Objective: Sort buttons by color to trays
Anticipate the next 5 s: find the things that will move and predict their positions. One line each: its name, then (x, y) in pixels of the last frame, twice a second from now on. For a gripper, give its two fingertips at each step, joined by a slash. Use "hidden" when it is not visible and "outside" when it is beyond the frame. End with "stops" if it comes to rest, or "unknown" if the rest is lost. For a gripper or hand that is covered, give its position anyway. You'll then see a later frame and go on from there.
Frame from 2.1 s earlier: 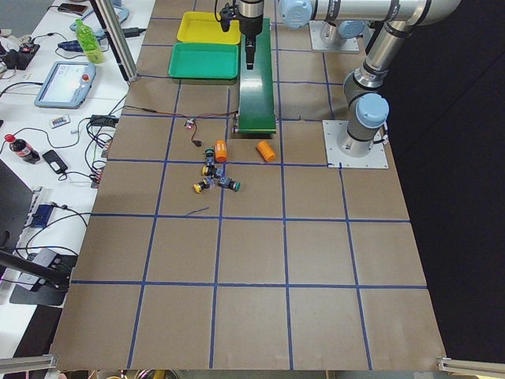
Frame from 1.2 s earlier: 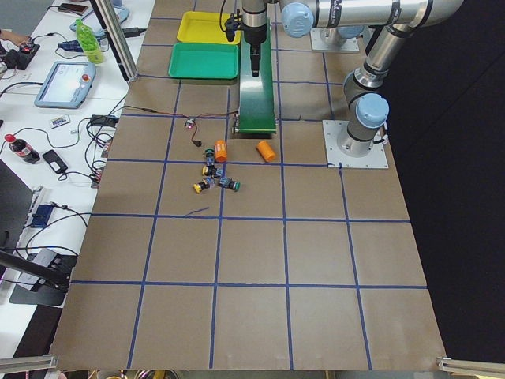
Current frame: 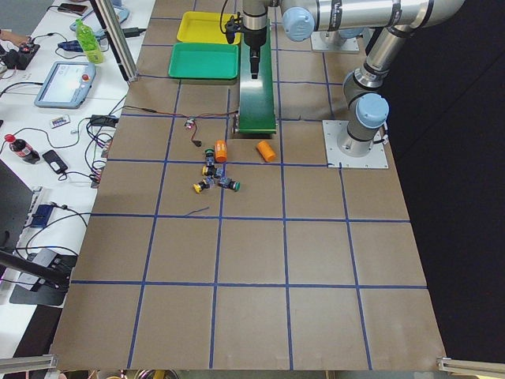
robot's left gripper: (255, 79)/(255, 64) (251, 83)/(251, 68) (242, 109)/(239, 93) (223, 134)/(219, 117) (215, 146)/(214, 129) (213, 152)/(213, 135) (214, 155)/(214, 138) (215, 157)/(215, 140) (216, 158)/(216, 141) stops

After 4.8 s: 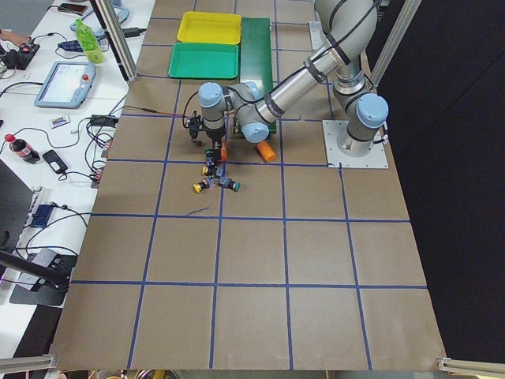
orange cylinder with white print: (221, 151) (221, 145) (223, 139) (239, 125) (255, 111) (257, 112) (256, 112) (256, 111) hidden hidden hidden
robot's left gripper: (219, 159)/(219, 143) (217, 157)/(217, 141) (220, 145)/(220, 129) (239, 118)/(239, 103) (255, 116)/(255, 102) (255, 120)/(256, 105) (254, 120)/(255, 105) (247, 111)/(248, 95) (248, 131)/(244, 114) (258, 151)/(252, 134) (264, 156)/(257, 140)

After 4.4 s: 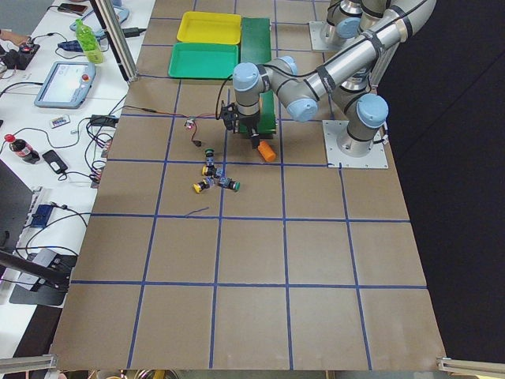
orange cylinder with white print: hidden hidden hidden hidden hidden (256, 93) (256, 91) (256, 88) (256, 86) (256, 83) (256, 81)
plain orange cylinder: (266, 151) (266, 151) (266, 151) (266, 151) (266, 151) (266, 151) (266, 151) (266, 151) (264, 151) (261, 145) (257, 132)
robot's left gripper: (255, 148)/(250, 130) (264, 156)/(257, 139) (265, 157)/(258, 141) (266, 157)/(258, 142) (267, 158)/(258, 142) (267, 158)/(258, 143) (267, 159)/(258, 143) (268, 159)/(259, 143) (267, 159)/(259, 145) (258, 157)/(251, 142) (244, 141)/(241, 125)

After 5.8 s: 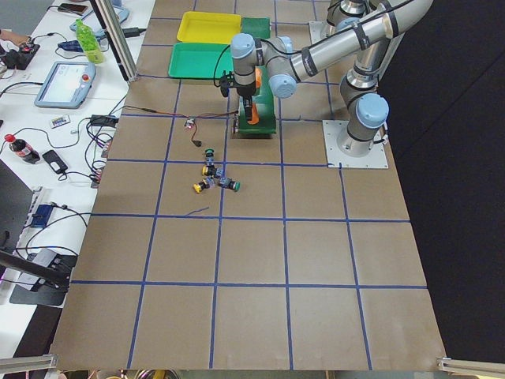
orange cylinder with white print: (256, 77) hidden hidden hidden hidden (256, 64) (256, 63) (256, 60) (256, 58) hidden hidden
plain orange cylinder: (252, 113) (252, 110) (253, 107) (253, 104) (253, 101) (253, 99) (253, 96) (253, 93) (253, 91) (254, 88) (254, 85)
green push button: (229, 184) (229, 184) (229, 184) (229, 184) (229, 184) (229, 184) (231, 174) (234, 155) (238, 135) (249, 118) (254, 112)
robot's left gripper: (250, 120)/(249, 105) (252, 118)/(251, 102) (244, 120)/(243, 104) (234, 152)/(235, 134) (230, 178)/(234, 159) (225, 188)/(232, 170) (226, 189)/(232, 173) (230, 178)/(232, 170) (235, 148)/(235, 139) (247, 119)/(246, 112) (255, 119)/(253, 109)

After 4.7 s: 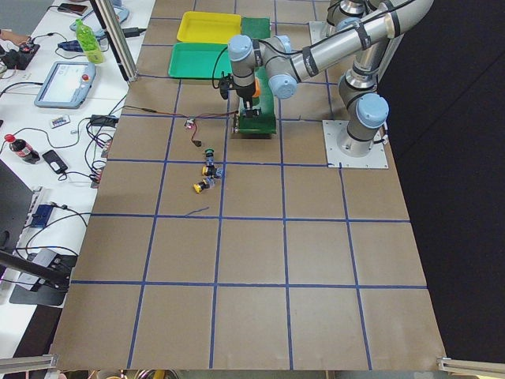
plain orange cylinder: (254, 87) (254, 84) (253, 82) (253, 79) (253, 77) (253, 74) (253, 71) (253, 69) (253, 66) (253, 64) hidden
green push button: (253, 112) (255, 111) (256, 111) (256, 108) (256, 106) (256, 103) (256, 100) (256, 98) (256, 95) (256, 92) (256, 89)
yellow push button: (204, 185) (204, 185) (204, 185) (204, 185) (204, 185) (204, 185) (204, 185) (206, 172) (220, 147) (243, 119) (250, 111)
robot's left gripper: (250, 117)/(249, 110) (253, 120)/(251, 106) (233, 127)/(231, 109) (214, 161)/(215, 142) (195, 181)/(194, 162) (196, 190)/(194, 171) (202, 197)/(199, 180) (204, 187)/(203, 179) (212, 141)/(211, 133) (241, 118)/(242, 110) (251, 121)/(252, 114)
robot's right gripper: outside outside (255, 18)/(257, 5) (257, 26)/(259, 13) (256, 23)/(253, 11) (254, 9)/(248, 0) (257, 5)/outside (253, 11)/(237, 8) (255, 25)/(237, 23) (259, 36)/(242, 34) (261, 37)/(243, 35)

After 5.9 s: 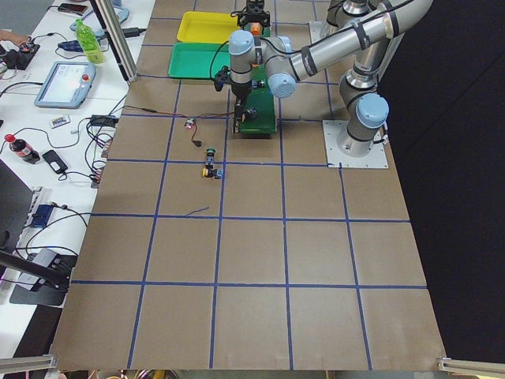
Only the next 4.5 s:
orange cylinder with white print: (255, 30) (255, 28) (255, 26) (255, 25) (254, 24) (254, 23) (254, 19) (256, 16) (257, 13) (259, 10)
plain orange cylinder: hidden hidden (253, 52) (253, 50) (253, 47) (253, 45) (253, 43) (253, 40) (253, 38) (253, 36)
green push button: (256, 84) (256, 81) (256, 78) (256, 75) (256, 73) (256, 70) hidden hidden hidden hidden
yellow push button: (248, 114) hidden hidden hidden hidden (249, 97) (249, 95) (249, 93) (249, 90) (249, 88)
yellow push button: (212, 173) (212, 173) (212, 173) (212, 172) (211, 171) (211, 169) (222, 141) (235, 131) (248, 122) (258, 114)
robot's left gripper: (240, 121)/(244, 106) (226, 137)/(230, 120) (218, 167)/(223, 149) (216, 181)/(222, 163) (216, 183)/(221, 168) (214, 176)/(217, 168) (227, 147)/(228, 139) (251, 123)/(251, 116) (263, 120)/(262, 113) (255, 121)/(254, 105)
robot's right gripper: (261, 35)/(244, 34) (263, 27)/(246, 26) (271, 28)/(254, 27) (271, 30)/(254, 28) (271, 31)/(254, 28) (271, 34)/(255, 28) (268, 36)/(258, 28) (264, 36)/(262, 27) stops

